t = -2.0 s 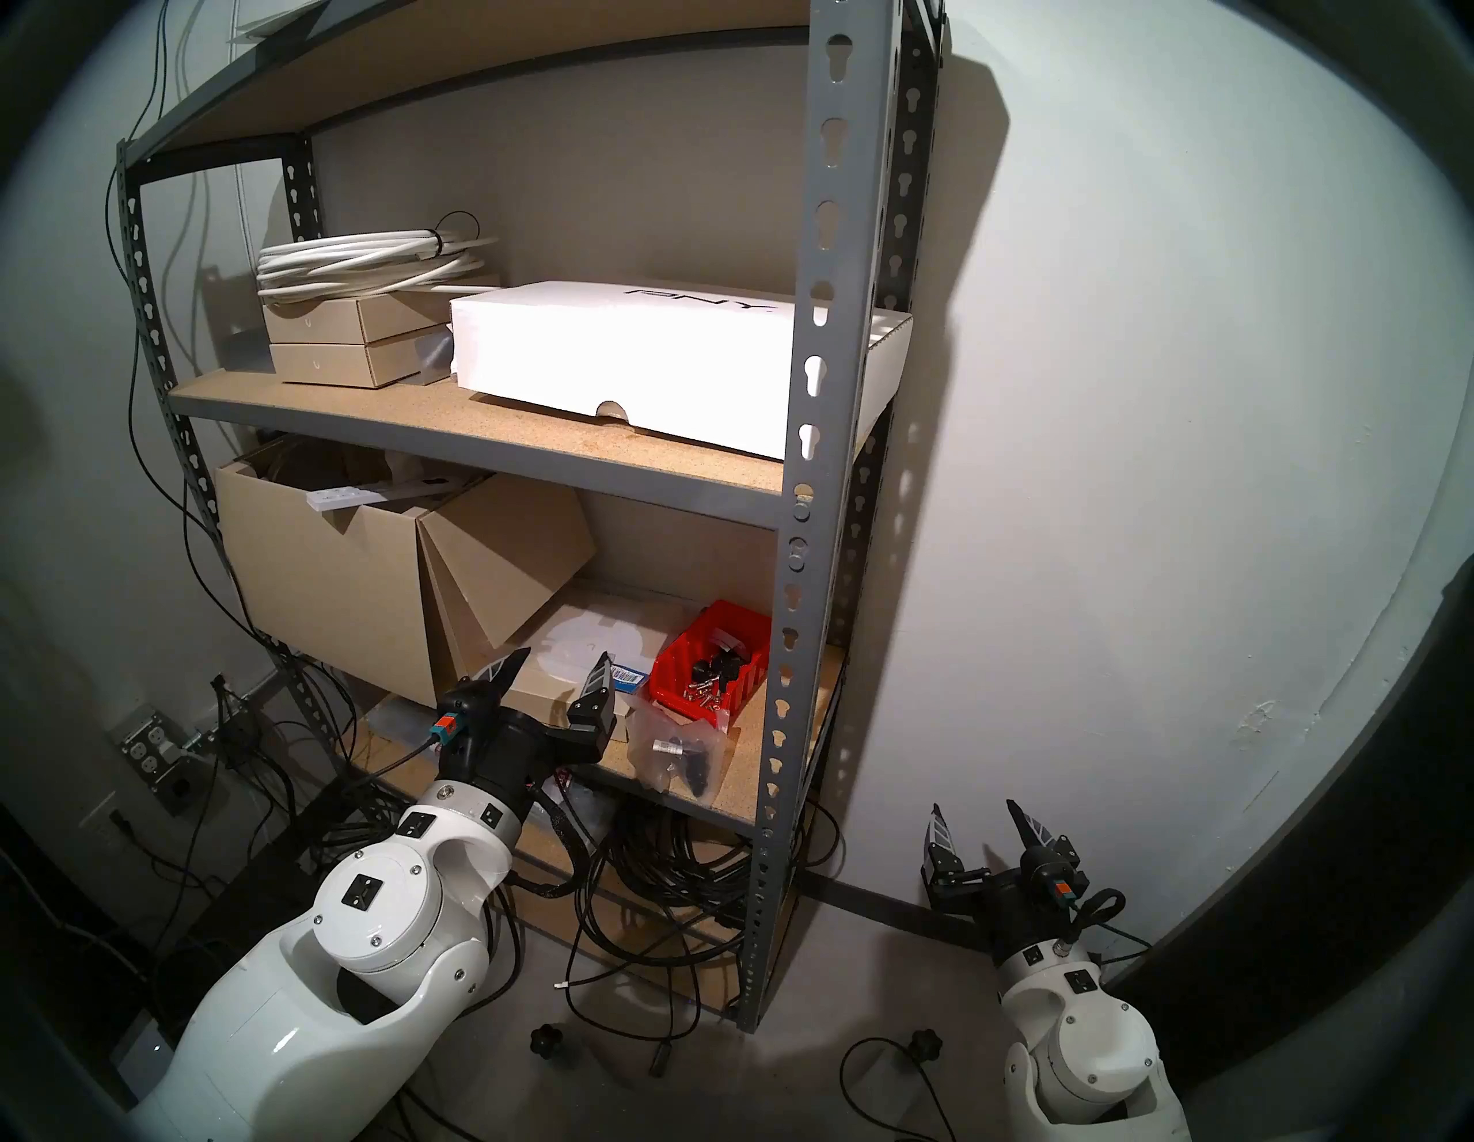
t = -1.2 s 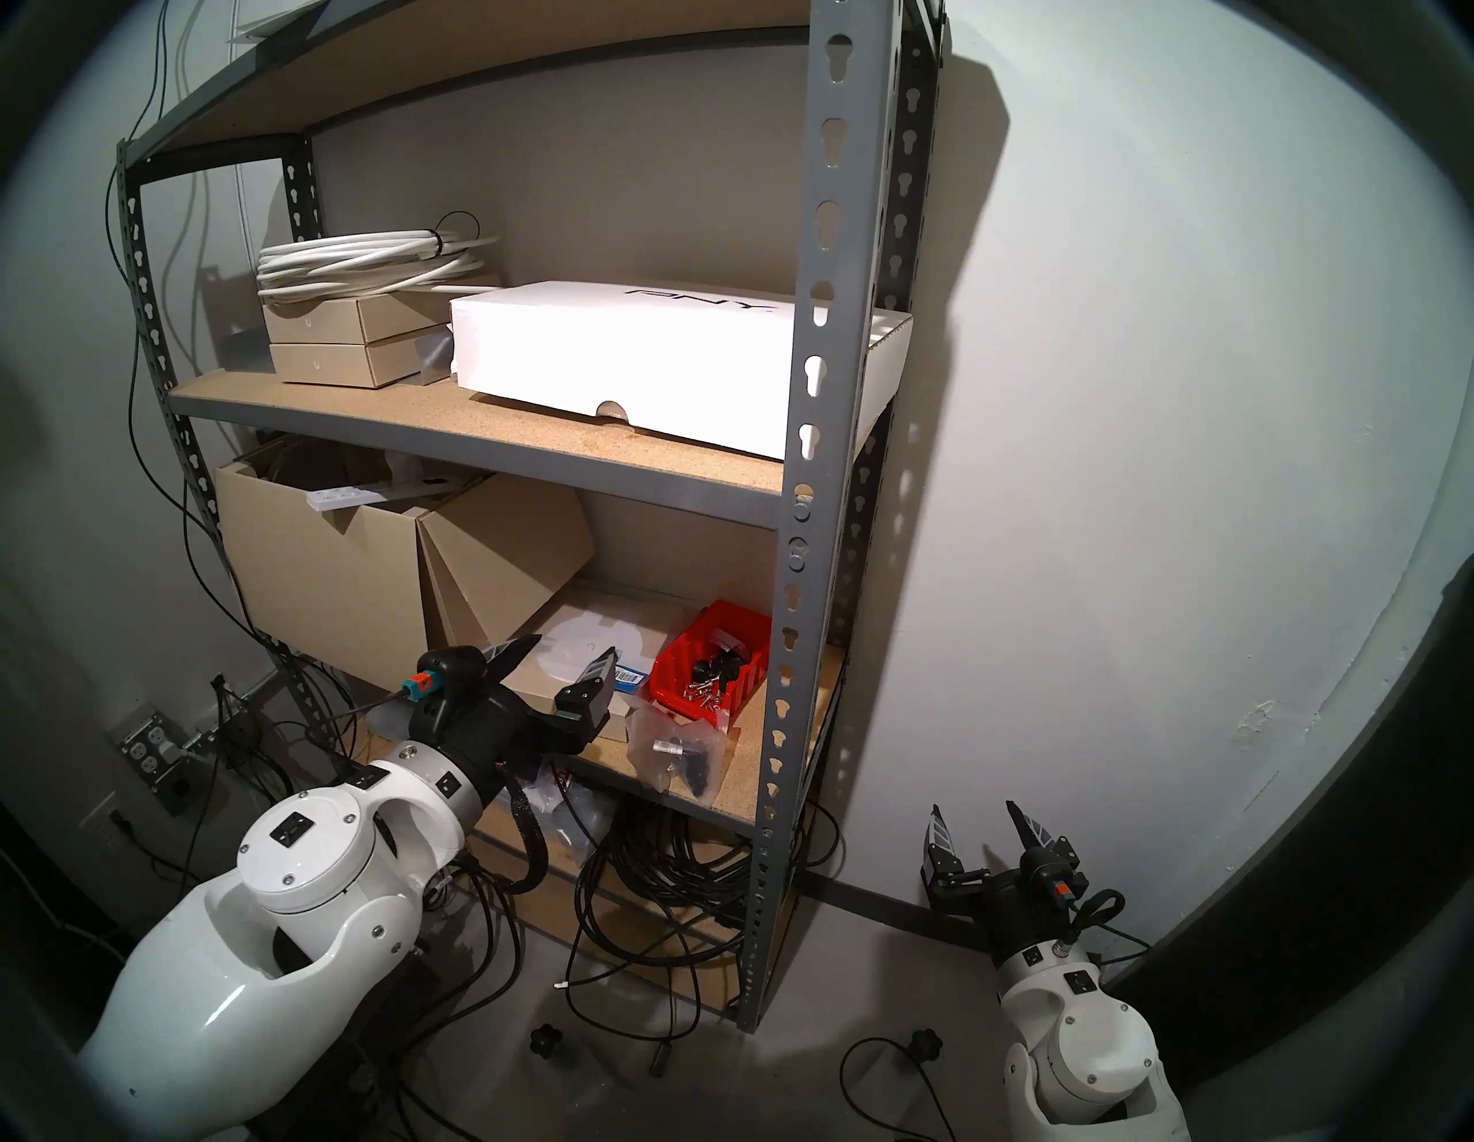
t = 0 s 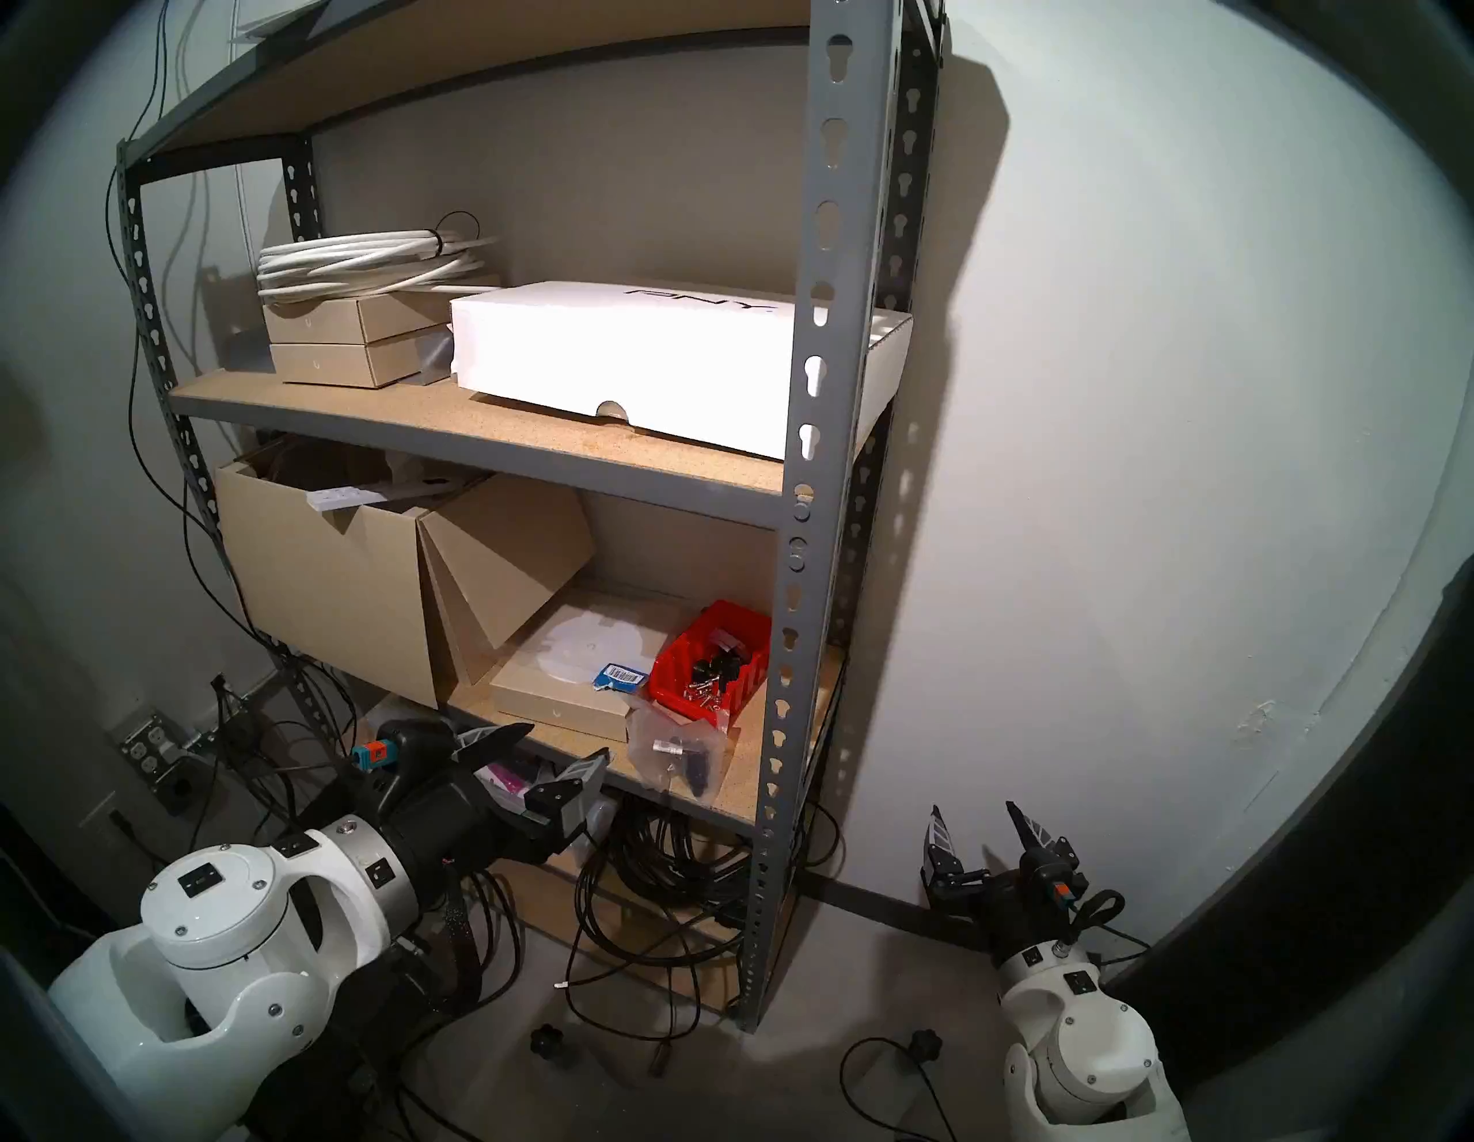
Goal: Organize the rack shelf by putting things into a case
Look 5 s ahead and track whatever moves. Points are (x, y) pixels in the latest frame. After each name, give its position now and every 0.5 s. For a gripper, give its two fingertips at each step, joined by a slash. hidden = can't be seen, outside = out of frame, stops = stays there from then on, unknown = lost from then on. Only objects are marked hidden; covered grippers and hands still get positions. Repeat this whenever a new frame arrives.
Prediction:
robot's left gripper: (533, 726)/(606, 749) (565, 756)/(634, 782) (577, 736)/(645, 760) (581, 724)/(649, 747) (589, 754)/(656, 780) (602, 784)/(667, 814) (596, 771)/(663, 798) (599, 778)/(666, 804) (601, 770)/(668, 793) (607, 757)/(674, 776) (616, 745)/(683, 762)

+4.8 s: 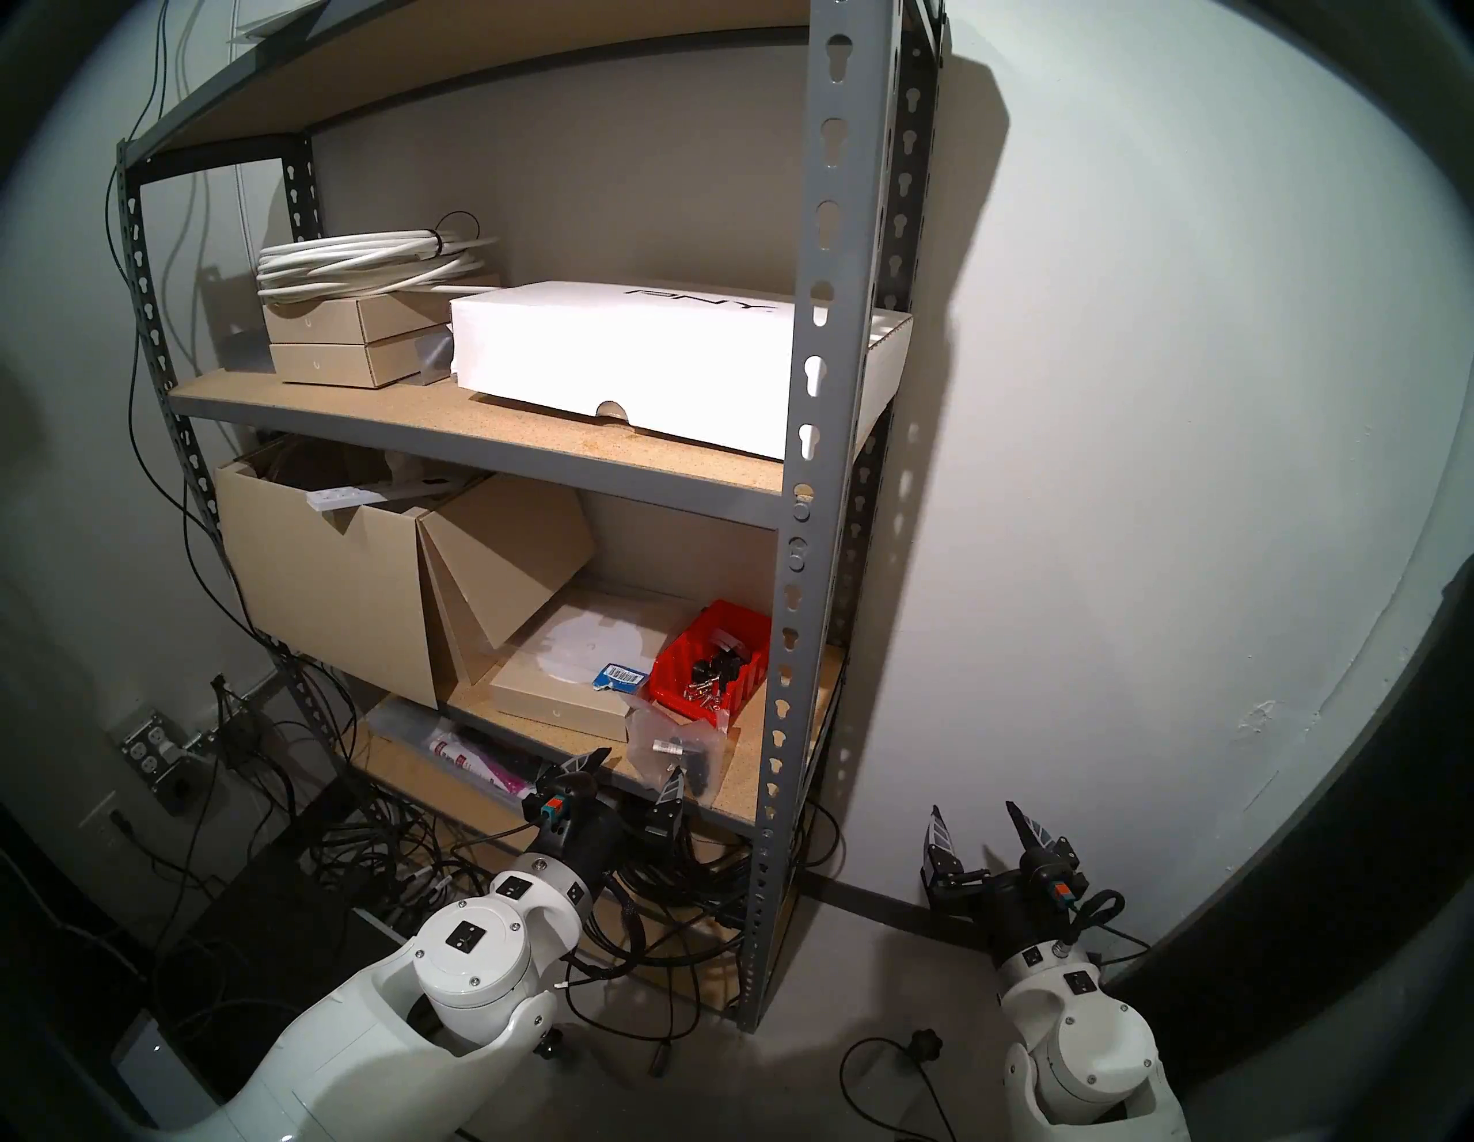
clear plastic bag of dark parts: (677, 751) (679, 748) (681, 748) (681, 747) (680, 744) (679, 740) (676, 735) (674, 730) (671, 707) (679, 670) (689, 642)
robot's left gripper: (609, 749)/(677, 766) (628, 738)/(695, 754) (630, 743)/(696, 760) (634, 747)/(695, 763) (640, 747)/(692, 761) (651, 752)/(671, 757) (655, 760)/(657, 760) (652, 738)/(655, 738) (649, 702)/(652, 702) (657, 667)/(659, 667) (672, 648)/(674, 648)

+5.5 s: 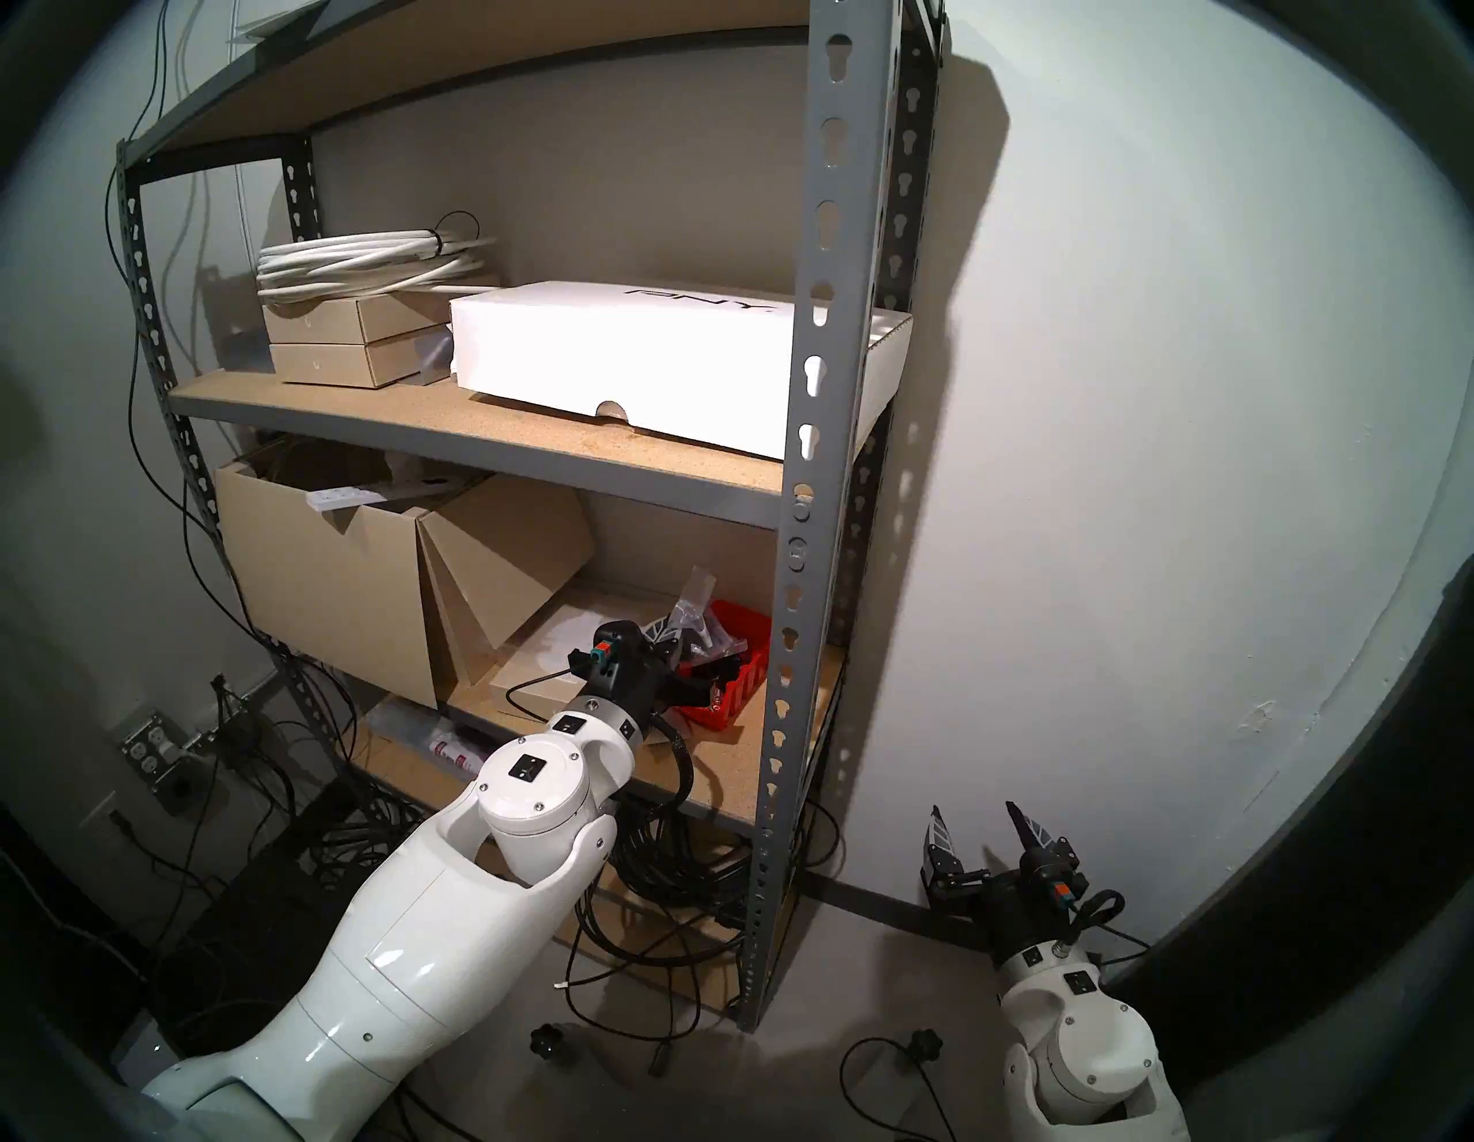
clear plastic bag of dark parts: (698, 622) (711, 612) (723, 625) (724, 630) (721, 638) (716, 652) stops
robot's left gripper: (678, 614)/(680, 614) (693, 605)/(696, 605) (700, 605)/(703, 606) (676, 599)/(732, 610) (652, 612)/(704, 622) (664, 642)/(715, 653) (656, 648)/(708, 660) (643, 672)/(698, 684) (618, 709)/(675, 720) (598, 747)/(649, 757) (602, 754)/(634, 759)

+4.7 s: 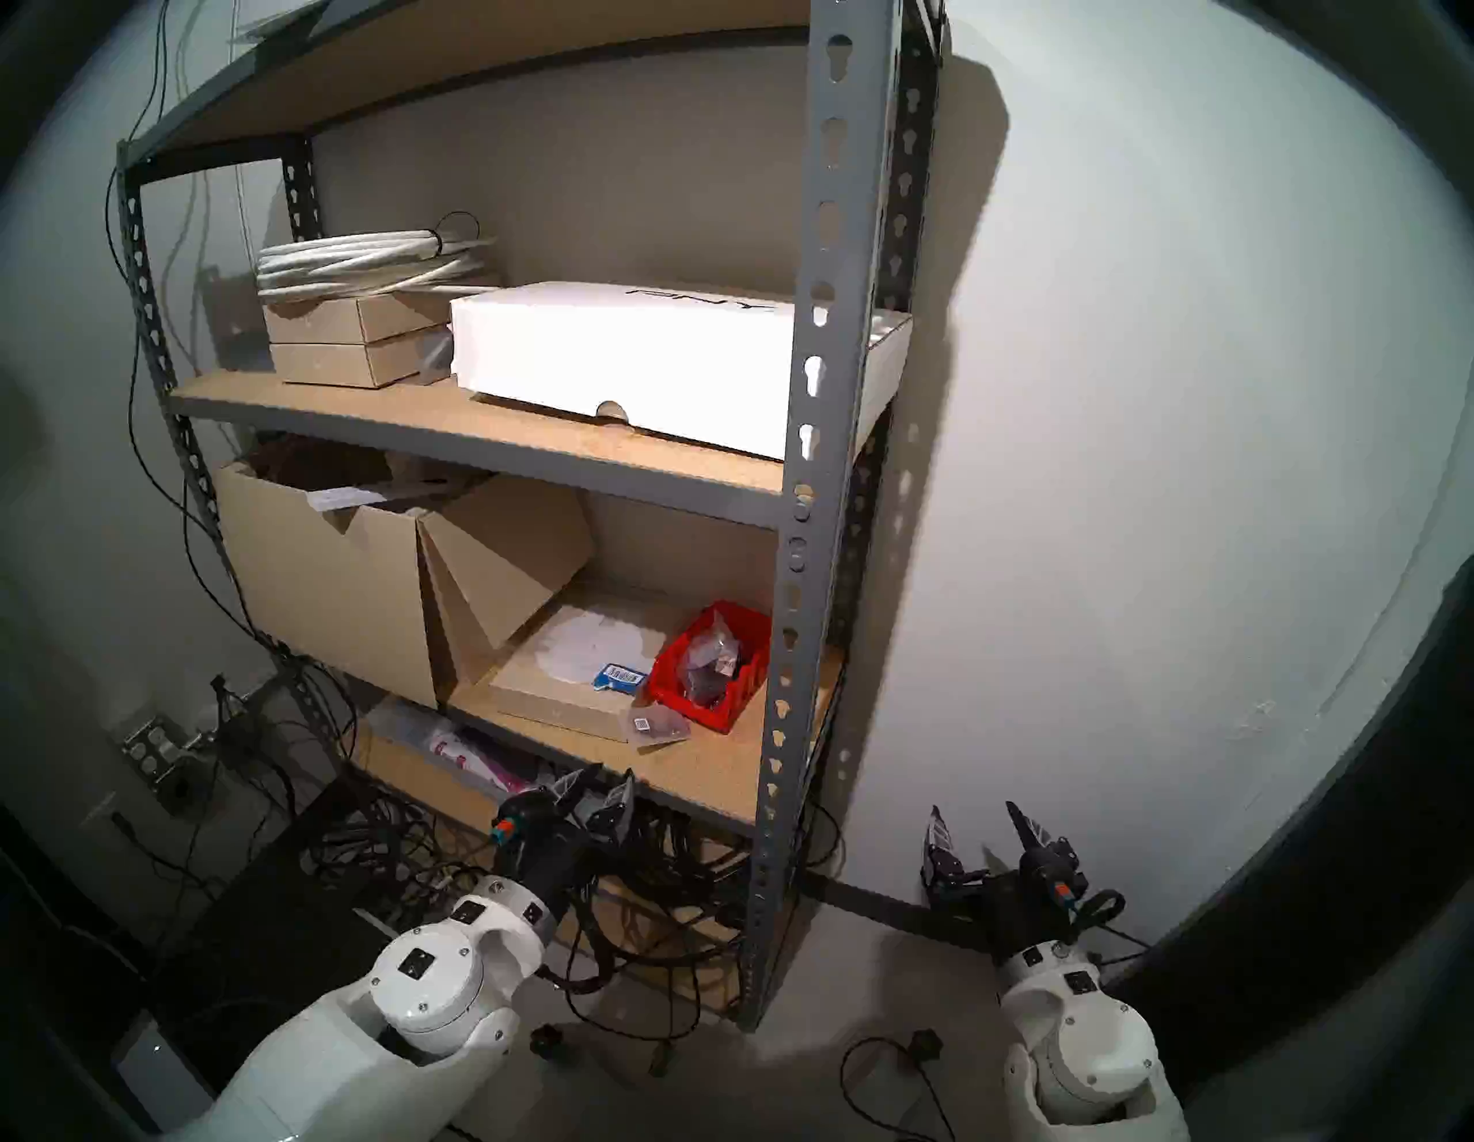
robot's left gripper: (594, 762)/(636, 770) (606, 742)/(639, 747) (617, 736)/(657, 741) (624, 732)/(662, 734) (639, 721)/(655, 722) (629, 732)/(663, 736) (618, 759)/(669, 772) (633, 749)/(682, 762) (636, 739)/(681, 750) (639, 738)/(681, 748) (657, 744)/(673, 747)

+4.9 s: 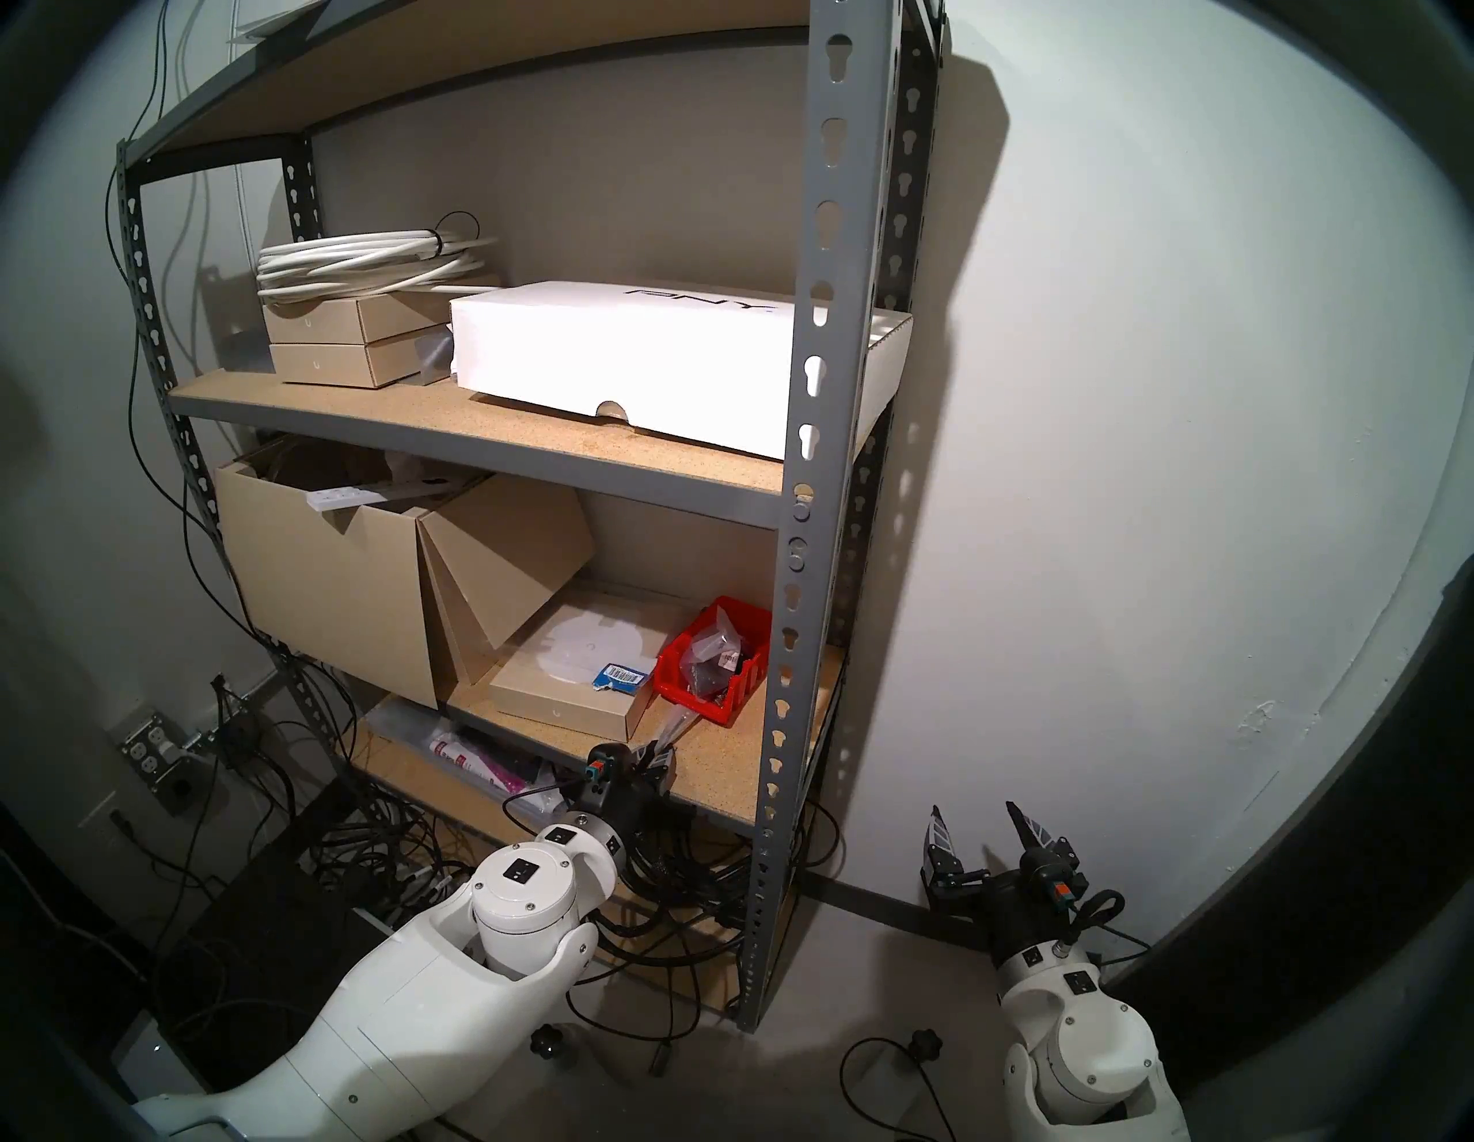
small clear plastic bag with label: (672, 732) (659, 737) (645, 737) (658, 707) (690, 675) (708, 659) (714, 649) (723, 641) stops
robot's left gripper: (655, 742)/(676, 747) (651, 755)/(655, 756) (638, 754)/(642, 755) (647, 731)/(651, 732) (687, 686)/(691, 687) (715, 678)/(719, 679) (710, 655)/(713, 655) (718, 652)/(721, 652) (724, 659)/(727, 660) (718, 654)/(731, 658) (710, 641)/(730, 646)

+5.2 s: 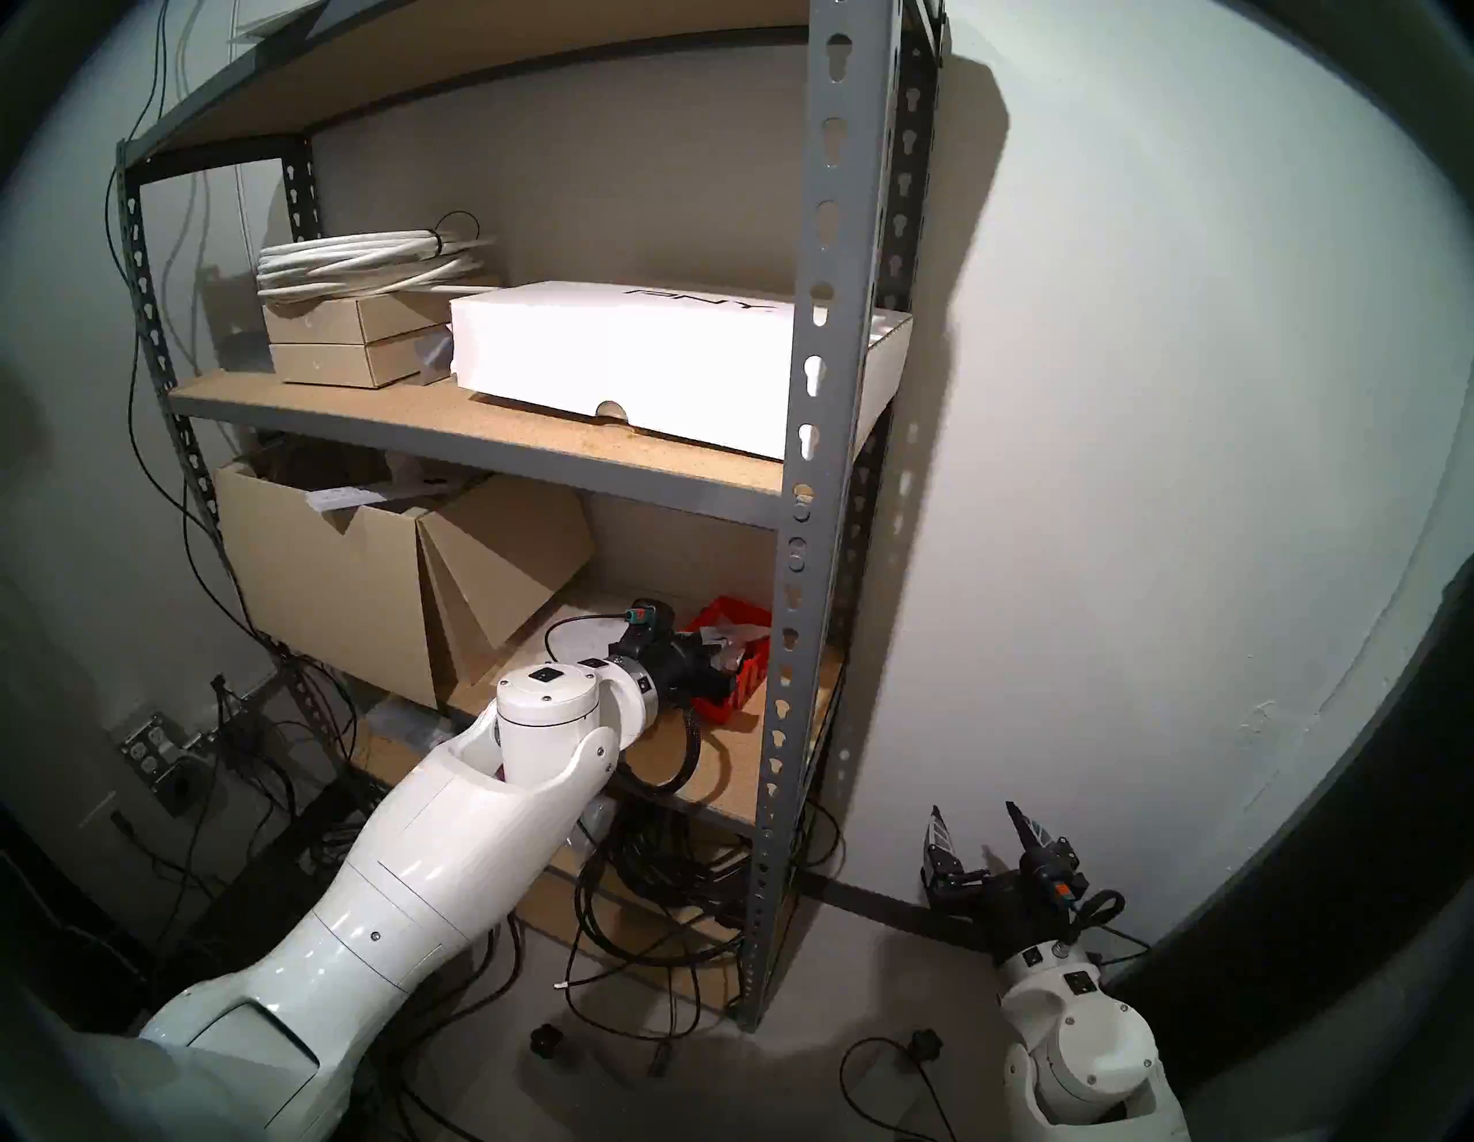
small clear plastic bag with label: (732, 642) (726, 647) (716, 667) (707, 686) (700, 704) stops
robot's left gripper: (706, 632)/(728, 637) (704, 611)/(729, 616) (688, 599)/(714, 603) (664, 596)/(690, 600) (673, 614)/(699, 619) (655, 671)/(680, 676) (657, 712)/(689, 721) (657, 718)/(702, 730) (675, 713)/(720, 726) (680, 711)/(716, 721) (691, 708)/(708, 713)

